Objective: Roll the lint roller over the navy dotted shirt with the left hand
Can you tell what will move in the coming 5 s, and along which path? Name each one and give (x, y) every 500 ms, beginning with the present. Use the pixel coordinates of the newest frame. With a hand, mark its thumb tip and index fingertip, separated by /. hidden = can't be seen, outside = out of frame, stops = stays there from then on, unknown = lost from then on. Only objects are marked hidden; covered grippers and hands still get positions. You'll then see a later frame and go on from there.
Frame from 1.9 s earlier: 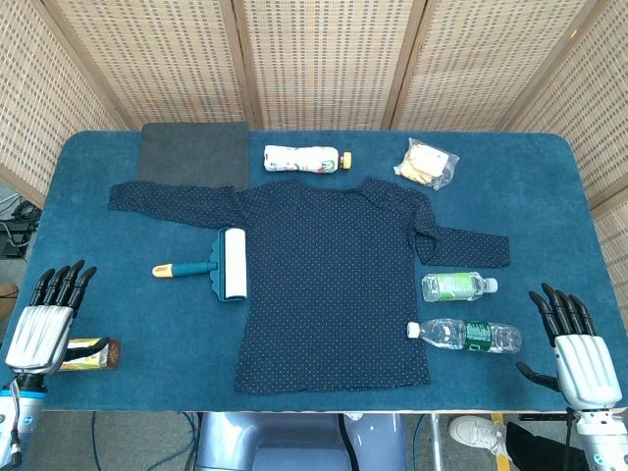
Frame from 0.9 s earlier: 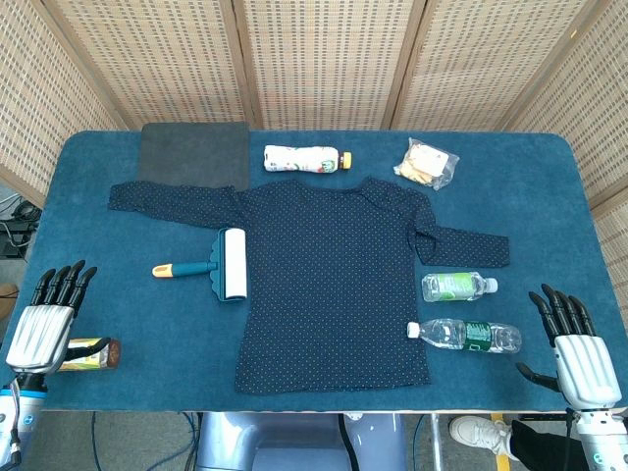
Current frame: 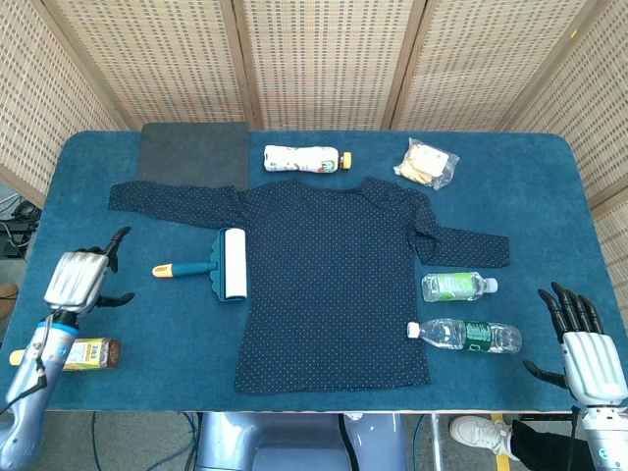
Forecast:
teal lint roller with white roll: (212, 266) (212, 266) (212, 266) (212, 266) (212, 266) (212, 267) (213, 262) (221, 252) (236, 254) (247, 261) (264, 268)
left robot hand: (133, 294)/(129, 228) (153, 277)/(156, 245) (166, 275)/(168, 250) (176, 276)/(178, 254) (184, 277)/(185, 258) (189, 278)/(190, 263) (190, 273)/(190, 258) (195, 262)/(196, 247) (210, 262)/(214, 249) (222, 265)/(229, 253) (240, 271)/(249, 261)
right robot hand: (524, 361)/(539, 289) (527, 359)/(543, 288) (528, 358)/(545, 287) (529, 357)/(545, 287) (529, 357)/(547, 287) (530, 356)/(548, 286) (532, 355)/(551, 285) (537, 353)/(558, 282) (542, 350)/(566, 281) (544, 350)/(568, 281) (548, 349)/(573, 281)

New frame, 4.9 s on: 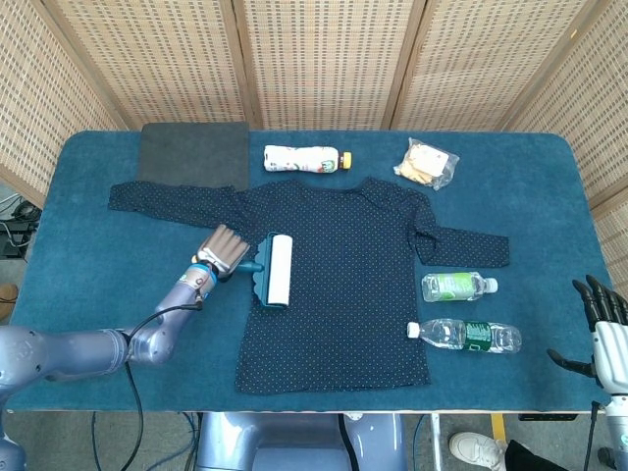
teal lint roller with white roll: (257, 268) (291, 271) (283, 273) (268, 275) (263, 276) (286, 278) (300, 280) (268, 273) (241, 257) (215, 249) (206, 249)
left robot hand: (233, 271)/(241, 260) (269, 274)/(278, 263) (263, 277)/(272, 266) (249, 279)/(257, 268) (243, 279)/(251, 269) (266, 281)/(274, 270) (281, 283)/(290, 271) (247, 277)/(255, 266) (215, 267)/(219, 252) (190, 259)/(192, 245) (184, 265)/(191, 227)
right robot hand: (548, 349)/(573, 281) (548, 349)/(573, 282) (543, 352)/(567, 283) (537, 355)/(557, 287) (535, 356)/(556, 286) (538, 355)/(560, 285) (539, 355)/(561, 285) (534, 357)/(554, 287) (530, 359)/(548, 288) stops

